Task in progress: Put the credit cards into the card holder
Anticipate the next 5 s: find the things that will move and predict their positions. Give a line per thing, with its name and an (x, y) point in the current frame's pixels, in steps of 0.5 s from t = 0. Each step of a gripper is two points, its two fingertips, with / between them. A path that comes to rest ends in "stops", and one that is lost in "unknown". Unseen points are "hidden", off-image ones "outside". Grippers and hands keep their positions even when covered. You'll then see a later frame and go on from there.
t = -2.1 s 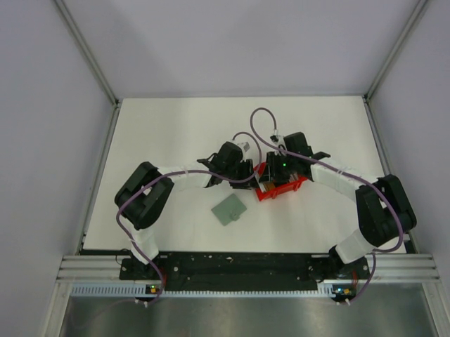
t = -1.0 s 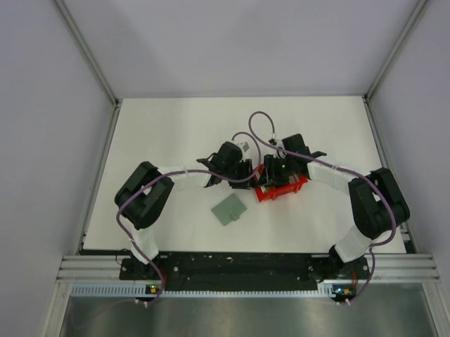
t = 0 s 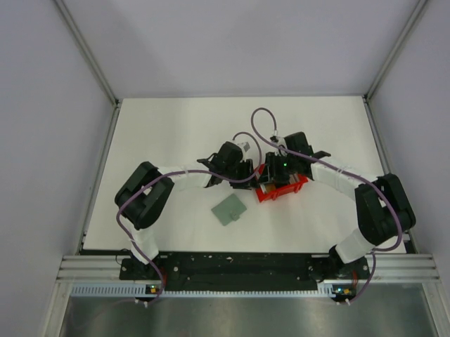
gold credit card: (269, 183) (269, 183) (269, 182) (269, 180) (269, 179) (271, 173) (269, 171) (256, 184) (262, 187) (269, 190) (254, 196)
robot's left gripper: (252, 187)/(259, 187) (252, 188)/(259, 187) (252, 187)/(260, 187) (253, 187)/(260, 186) (253, 187)/(260, 186) (244, 186)/(260, 186) (227, 178)/(248, 177) (192, 179)/(215, 174) (190, 190)/(213, 186) (194, 200)/(216, 198) (185, 202)/(208, 197)
robot's right gripper: (258, 183)/(263, 183) (260, 182)/(261, 182) (265, 182)/(266, 182) (269, 184)/(272, 184) (269, 183)/(269, 183) (272, 174)/(272, 174) (270, 174)/(270, 174) (256, 184)/(256, 184) (264, 190)/(264, 190) (274, 193)/(274, 193) (251, 201)/(251, 201)

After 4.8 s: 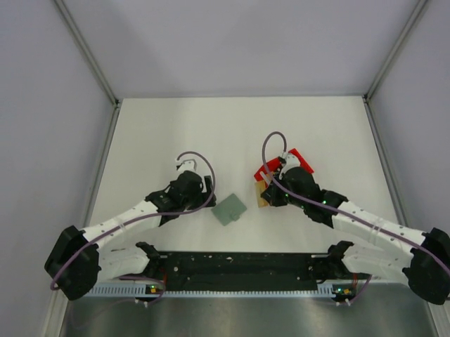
green card holder: (229, 209) (229, 209) (229, 209) (230, 209) (231, 210) (233, 209) (235, 209) (232, 206) (228, 205) (223, 206) (219, 207)
gold credit card: (262, 194) (235, 201) (232, 209) (245, 218) (250, 219) (250, 216) (250, 213) (244, 206) (235, 203) (222, 203) (217, 204)
robot's left gripper: (192, 201)/(214, 198) (178, 201)/(201, 195) (178, 203)/(200, 197) (186, 204)/(208, 200) (201, 207)/(220, 206) (213, 211)/(225, 212) (221, 218)/(227, 218) (219, 217)/(227, 217) (202, 207)/(215, 206) (186, 206)/(199, 203) (176, 203)/(197, 196)
robot's right gripper: (262, 194)/(262, 194) (228, 206)/(228, 206) (229, 208)/(229, 208) (248, 218)/(248, 218) (251, 219)/(251, 219) (250, 216)/(250, 216) (250, 212)/(250, 212) (242, 206)/(242, 206) (234, 204)/(234, 204) (221, 202)/(221, 202) (215, 206)/(215, 206)

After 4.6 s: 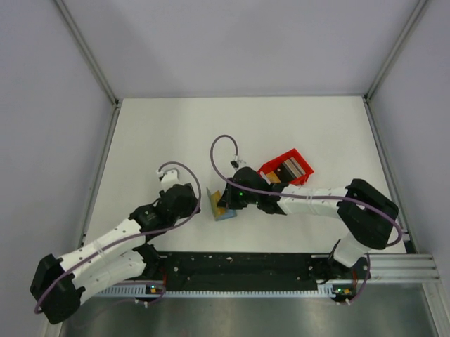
green card holder: (221, 206) (218, 208) (215, 209) (213, 209) (210, 209) (210, 209) (216, 211) (225, 214) (230, 216) stops
gold credit card: (219, 204) (217, 204) (215, 204) (213, 206) (210, 206) (216, 204) (234, 203) (247, 208) (252, 209) stops
robot's left gripper: (183, 205)/(197, 202) (182, 202)/(203, 195) (193, 202)/(212, 196) (192, 201)/(209, 196) (192, 204)/(202, 200) (196, 203)/(196, 203) (209, 205)/(209, 205) (221, 206)/(221, 206) (225, 208)/(225, 208) (211, 214)/(211, 214) (210, 215)/(210, 215)
robot's right gripper: (218, 204)/(218, 204) (215, 206)/(215, 206) (212, 207)/(212, 207) (210, 208)/(210, 208) (208, 208)/(208, 208) (213, 203)/(213, 203) (236, 206)/(236, 206) (248, 208)/(248, 208) (255, 209)/(255, 209) (254, 210)/(254, 210) (252, 209)/(252, 209)

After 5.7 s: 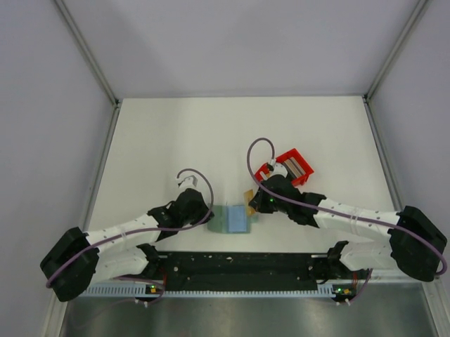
gold credit card: (250, 203) (249, 207) (248, 210) (245, 211) (237, 211) (232, 209) (243, 207) (248, 208) (244, 210) (238, 208) (232, 203)
robot's right gripper: (250, 203)/(250, 203) (250, 207)/(250, 207) (249, 210)/(249, 210) (246, 212)/(246, 212) (233, 209)/(233, 209) (230, 209)/(230, 209) (244, 205)/(244, 205) (248, 208)/(248, 208) (247, 211)/(247, 211) (236, 211)/(236, 211) (225, 212)/(225, 212)

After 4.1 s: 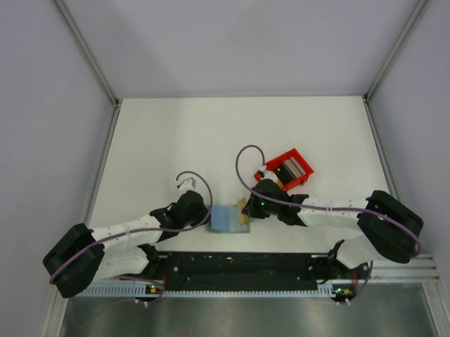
gold credit card: (243, 211) (236, 207) (230, 202) (226, 200) (232, 209) (235, 215) stops
robot's left gripper: (211, 215)/(211, 215) (211, 215)/(211, 215) (212, 215)/(212, 215) (212, 215)/(212, 215) (212, 215)/(213, 214) (195, 217)/(211, 211) (199, 217)/(214, 211) (199, 216)/(212, 209) (205, 217)/(213, 213) (209, 216)/(209, 216) (209, 216)/(209, 216)
robot's right gripper: (243, 211)/(243, 211) (231, 209)/(231, 209) (221, 214)/(221, 214) (229, 198)/(229, 198) (235, 215)/(235, 215) stops

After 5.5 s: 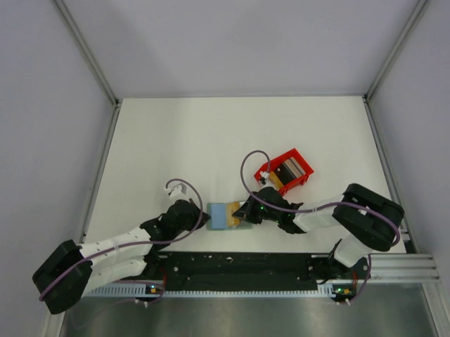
gold credit card: (233, 214) (233, 214) (231, 215) (231, 216) (229, 217) (226, 218) (222, 217) (220, 216) (219, 215) (219, 212) (220, 208)
robot's left gripper: (209, 216)/(209, 216) (209, 216)/(209, 216) (208, 217)/(208, 217) (208, 217)/(208, 217) (208, 217)/(208, 217) (208, 217)/(208, 217) (207, 218)/(207, 218) (206, 217)/(206, 217) (206, 214)/(206, 214) (208, 210)/(208, 210) (208, 206)/(208, 206)
robot's right gripper: (233, 214)/(233, 214) (232, 215)/(232, 215) (230, 217)/(230, 217) (228, 217)/(229, 217) (234, 216)/(240, 217) (227, 216)/(232, 217) (222, 220)/(225, 220) (223, 218)/(228, 218) (238, 215)/(244, 215) (238, 196)/(244, 196) (264, 171)/(272, 172)

